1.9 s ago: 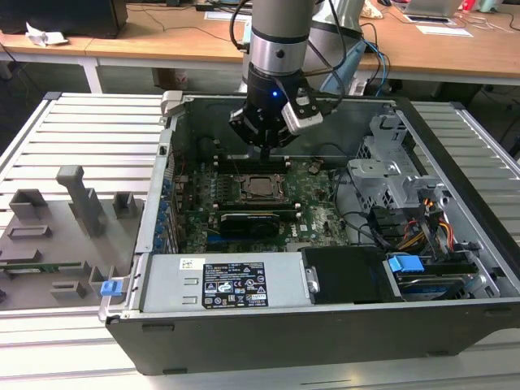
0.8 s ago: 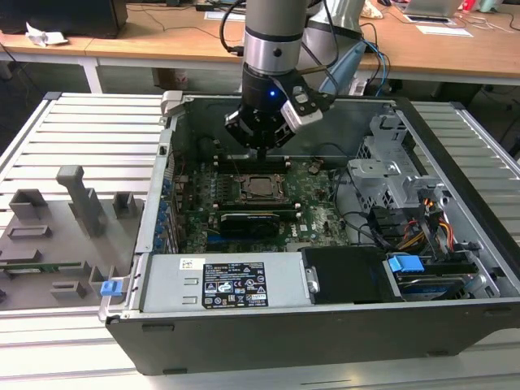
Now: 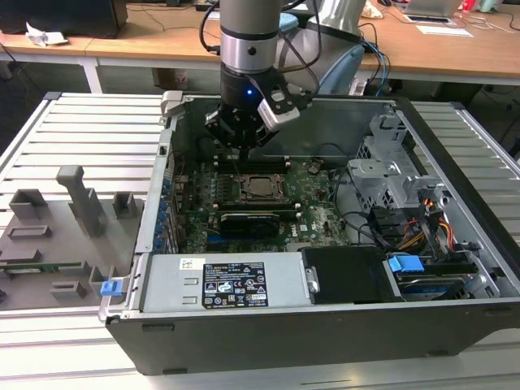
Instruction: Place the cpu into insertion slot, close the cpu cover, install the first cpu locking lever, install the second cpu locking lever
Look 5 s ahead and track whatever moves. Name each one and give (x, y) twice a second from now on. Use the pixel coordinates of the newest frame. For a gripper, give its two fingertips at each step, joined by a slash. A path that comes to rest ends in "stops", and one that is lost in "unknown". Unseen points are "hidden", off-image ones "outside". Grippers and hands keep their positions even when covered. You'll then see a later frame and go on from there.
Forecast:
first metal CPU locking lever: (236, 167) (236, 167) (236, 167) (236, 167) (241, 167) (254, 168) stops
gripper: (240, 164)/(239, 164) (225, 162)/(225, 162) (222, 158)/(221, 158) (222, 156)/(222, 156) (239, 156)/(239, 156) (254, 156)/(254, 156) (254, 153)/(253, 153) (254, 156)/(254, 156) (257, 160)/(257, 160) stops

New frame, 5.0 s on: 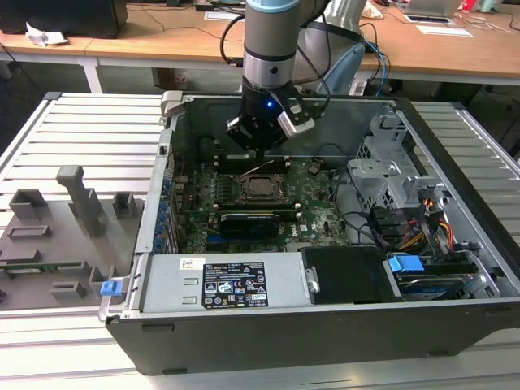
gripper: (259, 164)/(259, 164) (261, 164)/(261, 164) (262, 165)/(262, 165) (264, 166)/(264, 166) (266, 167)/(266, 167) (267, 169)/(267, 169) (268, 171)/(267, 171) (268, 173)/(267, 173) stops

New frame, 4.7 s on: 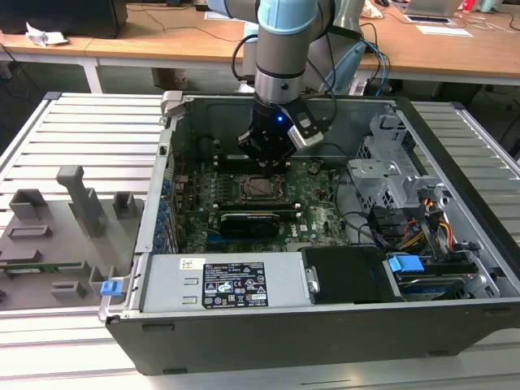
gripper: (268, 176)/(267, 176) (268, 175)/(267, 175) (268, 170)/(268, 170) (269, 169)/(268, 169) (269, 170)/(269, 170) (269, 170)/(269, 170) (269, 171)/(269, 171) (269, 172)/(269, 172) (270, 167)/(269, 167) (270, 163)/(270, 163) (271, 168)/(270, 168)

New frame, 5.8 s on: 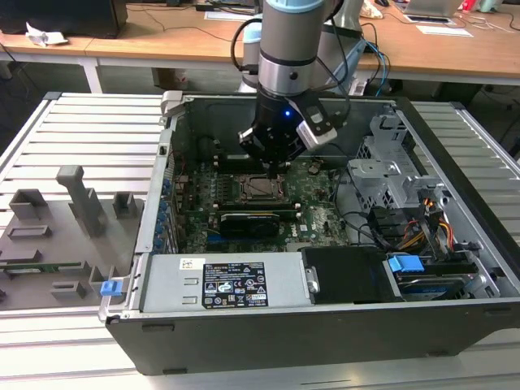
gripper: (273, 180)/(272, 180) (273, 186)/(273, 186) (274, 189)/(273, 189) (273, 192)/(272, 192) (263, 194)/(262, 194) (254, 194)/(254, 194) (251, 196)/(251, 196) (249, 199)/(249, 199) (246, 200)/(246, 200) stops

